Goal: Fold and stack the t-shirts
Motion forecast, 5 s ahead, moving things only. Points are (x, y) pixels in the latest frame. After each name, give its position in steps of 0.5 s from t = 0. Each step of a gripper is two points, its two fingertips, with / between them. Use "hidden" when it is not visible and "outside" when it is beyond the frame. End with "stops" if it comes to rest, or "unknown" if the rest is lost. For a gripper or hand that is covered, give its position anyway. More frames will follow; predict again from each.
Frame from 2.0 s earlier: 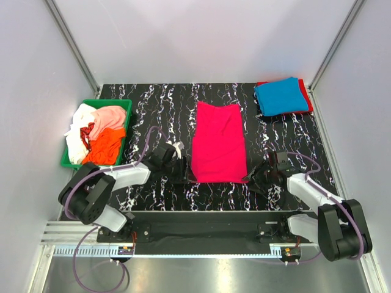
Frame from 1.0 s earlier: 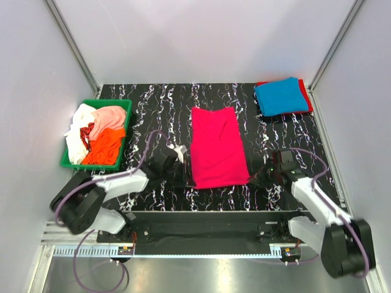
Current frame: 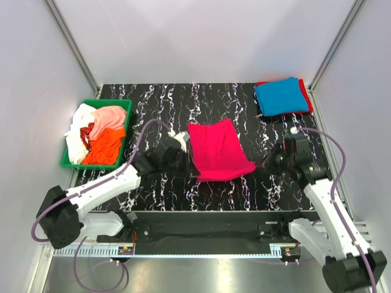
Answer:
pink t-shirt: (218, 153) (218, 144) (214, 131) (213, 131) (213, 131) (211, 129) stops
robot's left gripper: (199, 173)/(199, 173) (191, 136)/(191, 136) (188, 116)/(189, 116) (175, 117)/(181, 113) (193, 124)/(199, 122) (188, 113)/(193, 111) (184, 111)/(190, 108) (190, 114)/(195, 112) (184, 109)/(189, 106) (175, 112)/(180, 109) (191, 132)/(196, 130)
robot's right gripper: (256, 164)/(256, 164) (244, 124)/(244, 124) (228, 104)/(229, 105) (232, 107)/(240, 111) (235, 127)/(242, 130) (236, 136)/(243, 139) (233, 133)/(242, 136) (229, 115)/(237, 118) (227, 111)/(233, 113) (226, 113)/(235, 116) (226, 116)/(234, 119)

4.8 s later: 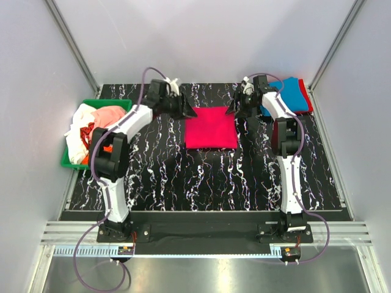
pink t-shirt: (211, 128) (210, 126) (209, 125) (208, 125) (208, 125) (222, 120) (240, 117) (260, 111) (276, 101) (282, 97) (282, 97)
robot's left gripper: (191, 117)/(196, 116) (188, 134)/(193, 133) (184, 125)/(189, 123) (183, 125)/(188, 123) (172, 135)/(180, 133) (175, 156)/(183, 158) (172, 156)/(181, 158) stops
robot's right gripper: (226, 115)/(235, 118) (225, 116)/(234, 119) (226, 114)/(235, 118) (227, 114)/(234, 118) (230, 119)/(231, 120) (239, 113)/(239, 113) (255, 96)/(255, 96) (271, 95)/(271, 95) (286, 83)/(286, 83) (297, 72)/(297, 72) (296, 77)/(296, 77)

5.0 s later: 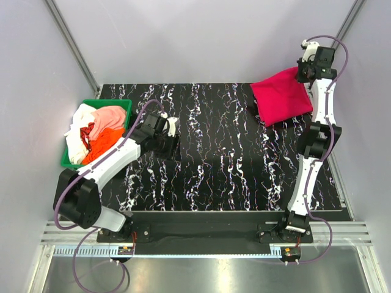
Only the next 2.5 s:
robot's left gripper: (172, 158)/(181, 160) (172, 158)/(181, 160) (171, 160)/(180, 161) (170, 157)/(179, 159) (168, 128)/(182, 134) (163, 133)/(178, 141)
robot's right gripper: (296, 77)/(296, 77) (305, 74)/(305, 74) (301, 81)/(309, 83) (298, 81)/(305, 85) (258, 106)/(273, 113) (263, 128)/(278, 133)

